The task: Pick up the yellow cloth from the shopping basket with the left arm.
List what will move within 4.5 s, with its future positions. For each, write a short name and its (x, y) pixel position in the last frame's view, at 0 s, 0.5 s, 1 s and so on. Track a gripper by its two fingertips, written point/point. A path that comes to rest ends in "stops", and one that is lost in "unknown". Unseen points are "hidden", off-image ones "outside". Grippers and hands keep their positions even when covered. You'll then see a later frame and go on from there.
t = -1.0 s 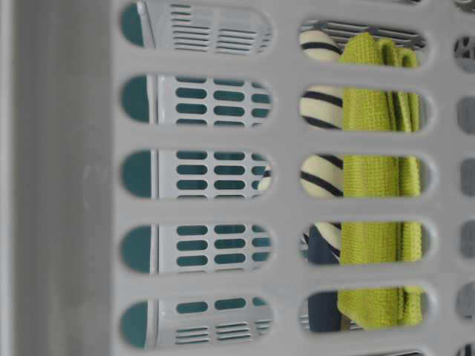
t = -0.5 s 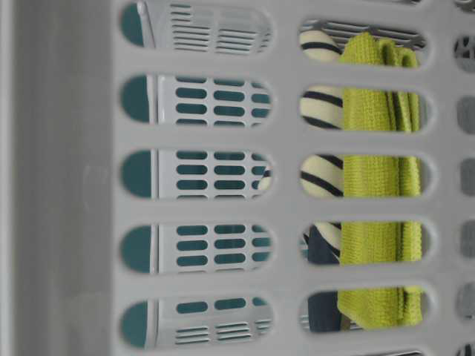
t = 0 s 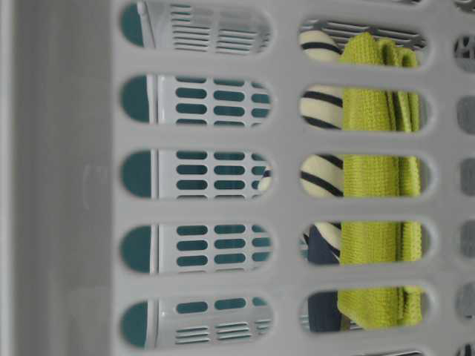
yellow cloth: (380, 182) (380, 182) (384, 186) (380, 185) (146, 182) hidden hidden hidden hidden hidden
black robot gripper: outside (204, 203)/(188, 193) (410, 184)/(393, 202) (410, 181)/(405, 191) (150, 177)/(145, 186) outside outside outside outside outside

